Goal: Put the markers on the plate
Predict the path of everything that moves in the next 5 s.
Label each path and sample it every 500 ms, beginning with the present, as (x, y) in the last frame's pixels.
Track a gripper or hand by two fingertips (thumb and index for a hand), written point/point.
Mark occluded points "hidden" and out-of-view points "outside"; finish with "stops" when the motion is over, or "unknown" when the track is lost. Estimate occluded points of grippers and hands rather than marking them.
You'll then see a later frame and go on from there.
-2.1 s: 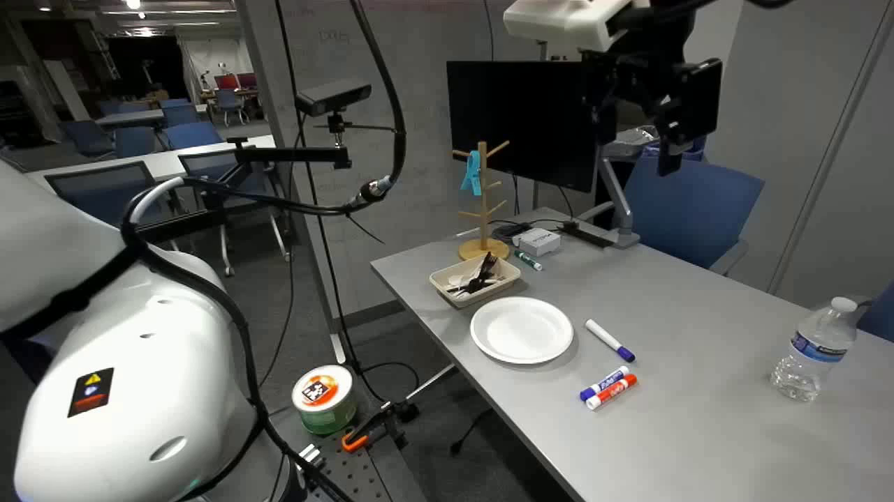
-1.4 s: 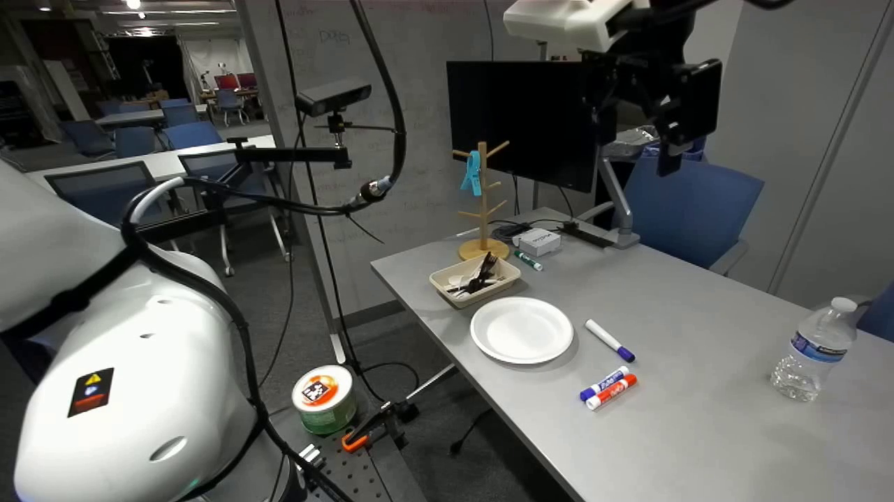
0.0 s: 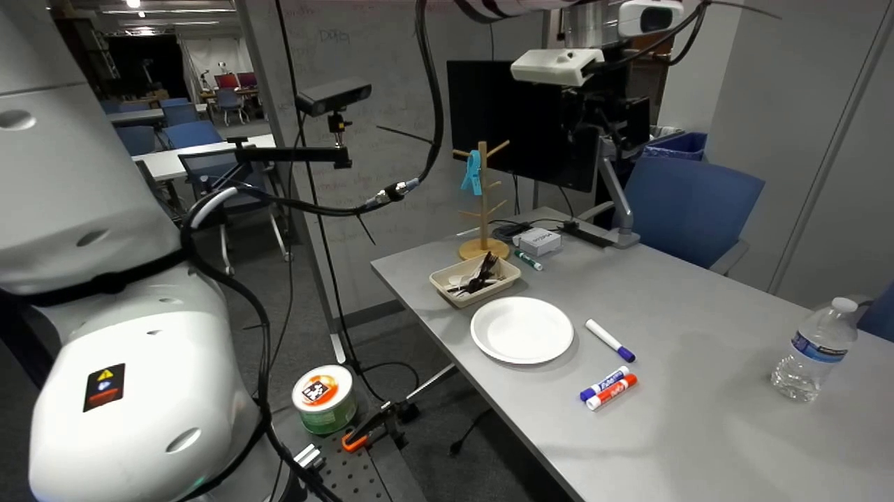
blue marker: (603, 383) (603, 383) (603, 383) (603, 383) (603, 383) (603, 383) (603, 383) (603, 383) (602, 383) (601, 379) (600, 364)
red marker: (610, 392) (610, 392) (610, 392) (610, 392) (610, 392) (610, 392) (610, 392) (610, 392) (609, 391) (607, 386) (605, 371)
gripper: (625, 171)/(584, 158) (631, 171)/(590, 157) (640, 233)/(601, 212) (632, 300)/(597, 273) (632, 301)/(598, 274) (623, 348)/(589, 320) (611, 371)/(575, 342) (611, 389)/(574, 360) (617, 400)/(586, 375) (613, 394)/(598, 381) (618, 382)/(602, 370)

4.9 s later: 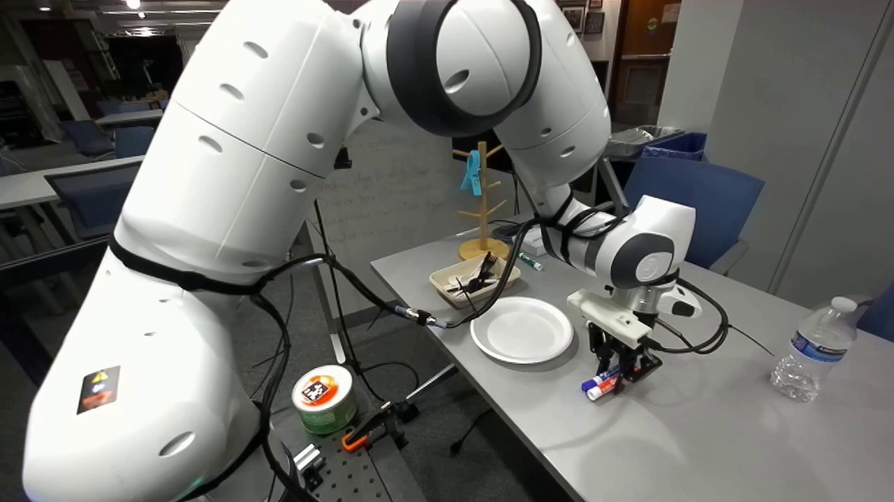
blue marker: (605, 376) (585, 331) (550, 308) (529, 315) (521, 324) stops
red marker: (610, 383) (590, 337) (555, 314) (534, 320) (527, 329) stops
human hand: outside outside (1, 208)/(10, 198) (1, 202)/(26, 201) (1, 190)/(24, 185) (2, 180)/(27, 172) (5, 190)/(51, 185) (0, 252)/(22, 245) outside (4, 294)/(63, 283) (8, 298)/(77, 285)
gripper: (617, 391)/(602, 379) (608, 337)/(592, 327) (563, 318)/(549, 309) (535, 323)/(522, 315) (539, 331)/(517, 317) (556, 321)/(523, 303) (587, 318)/(545, 305) (601, 317)/(557, 308) (604, 318)/(563, 310) (612, 322)/(570, 319) (616, 337)/(576, 337)

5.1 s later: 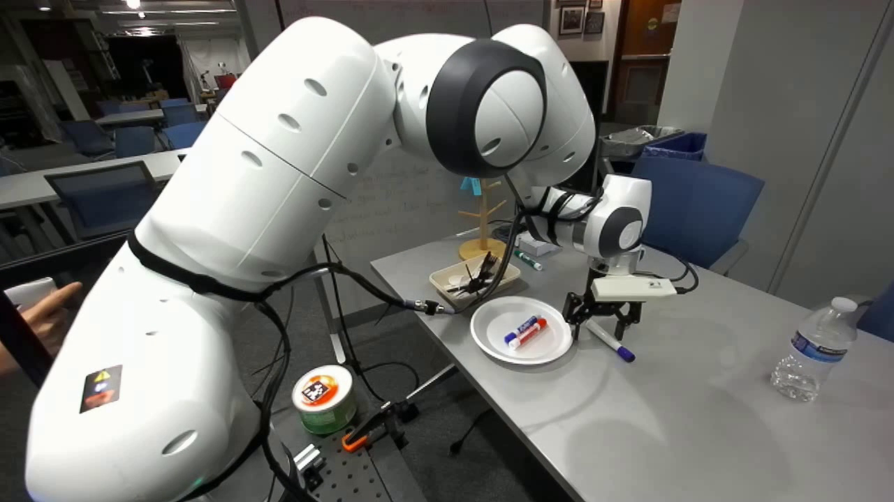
blue marker: (521, 329) (532, 341) (509, 334) (501, 332) (508, 334) (518, 337) stops
red marker: (528, 335) (540, 344) (516, 338) (509, 335) (521, 339) (530, 343) stops
white marker with purple cap: (609, 340) (609, 340) (611, 341) (613, 342) (616, 334) (601, 312) (560, 305) (530, 314) (514, 325) (501, 335) (506, 337)
gripper: (617, 338)/(577, 338) (621, 337)/(582, 340) (630, 333)/(591, 337) (622, 343)/(599, 345) (619, 339)/(609, 340) (611, 314)/(601, 315) (562, 308)/(552, 306) (529, 325)/(520, 323) (513, 333)/(504, 331) (522, 333)/(494, 324) (534, 310)/(494, 301)

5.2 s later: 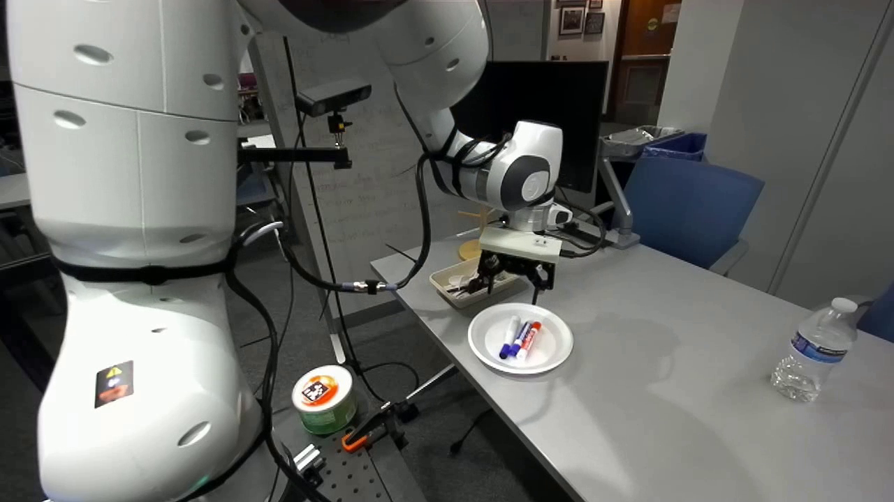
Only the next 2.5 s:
gripper: (533, 302)/(493, 293) (534, 278)/(492, 270) stops

